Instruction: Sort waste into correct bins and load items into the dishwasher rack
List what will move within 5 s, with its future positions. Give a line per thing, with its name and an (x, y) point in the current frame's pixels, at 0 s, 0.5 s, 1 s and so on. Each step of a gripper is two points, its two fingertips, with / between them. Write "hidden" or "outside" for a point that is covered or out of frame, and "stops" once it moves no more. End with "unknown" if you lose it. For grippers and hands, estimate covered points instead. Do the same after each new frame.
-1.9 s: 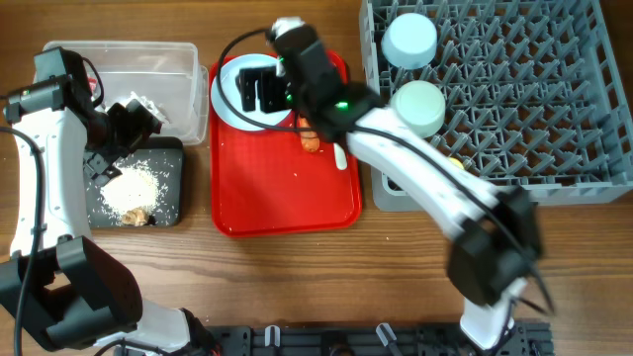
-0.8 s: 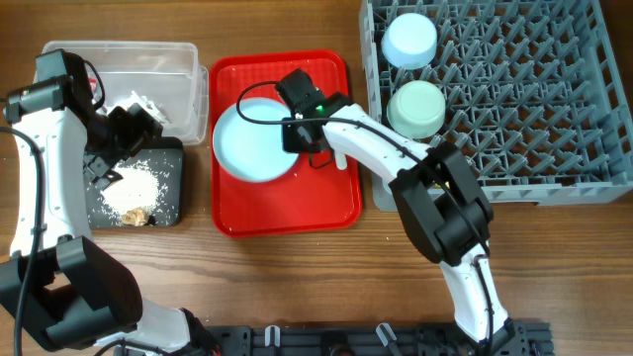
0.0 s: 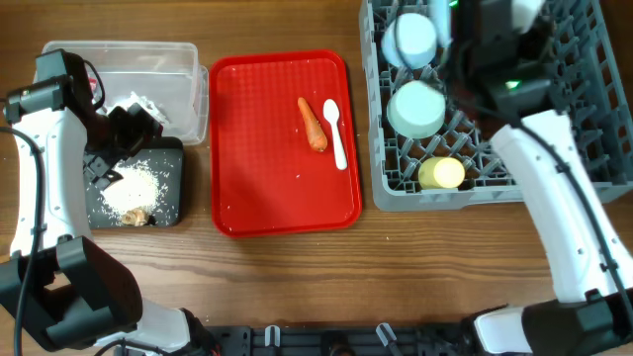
light blue plate: (444, 16) hidden (468, 49) (477, 47) (483, 45) stops
white plastic spoon: (335, 133) (335, 133) (335, 133) (335, 133) (335, 133) (335, 133) (334, 135) (360, 98) (491, 115) (494, 159) (494, 159)
robot's left gripper: (123, 175)/(159, 137) (123, 173)/(159, 136) (122, 173)/(158, 136) (123, 173)/(159, 135) (154, 163)/(193, 131) (193, 152)/(238, 129) (189, 151)/(235, 129) (189, 151)/(235, 129) (189, 152)/(235, 129) (258, 127)/(303, 108) (300, 143)/(331, 130)
robot's right gripper: (531, 12)/(531, 12) (556, 16)/(556, 16) (498, 38)/(514, 38) (361, 58)/(405, 49) (300, 115)/(332, 109) (324, 125)/(339, 124) (334, 135)/(336, 135) (343, 108)/(346, 108) (497, 105)/(500, 108) (490, 81)/(530, 118) (502, 89)/(550, 122)

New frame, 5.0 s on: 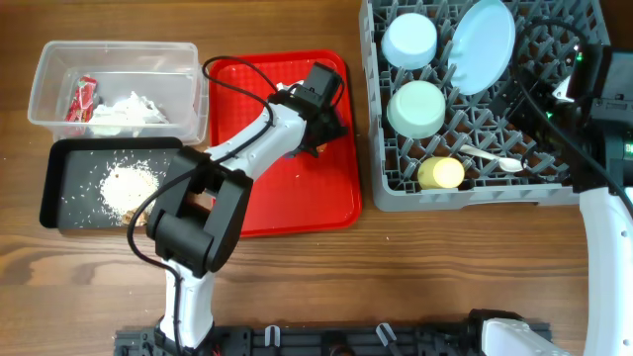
orange carrot: (313, 126) (206, 134) (143, 149) (146, 173) (148, 193) stops
robot's left gripper: (300, 143)/(331, 130) (277, 143)/(292, 138) (108, 189)/(116, 172) (122, 206)/(135, 176) (80, 171)/(107, 120) (81, 170)/(107, 120) (81, 171)/(108, 120) (80, 172)/(108, 121) (116, 170)/(161, 145) (135, 180)/(182, 170) (148, 183)/(199, 177)
robot's right gripper: (502, 89)/(550, 122) (502, 89)/(550, 122) (502, 89)/(550, 122) (496, 83)/(544, 112) (528, 167)/(599, 175) (488, 114)/(556, 107) (446, 183)/(497, 178) stops

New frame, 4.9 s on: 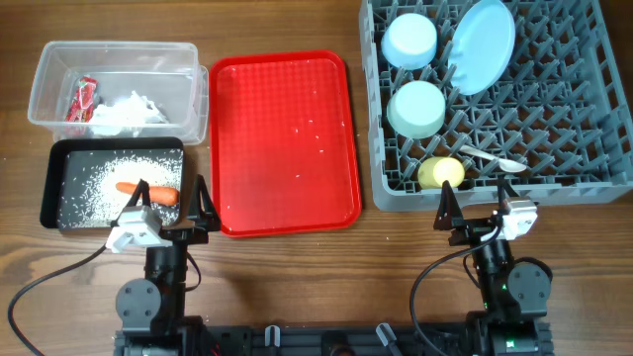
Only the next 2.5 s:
robot's left gripper: (145, 181)/(197, 175) (158, 191)/(207, 184) stops

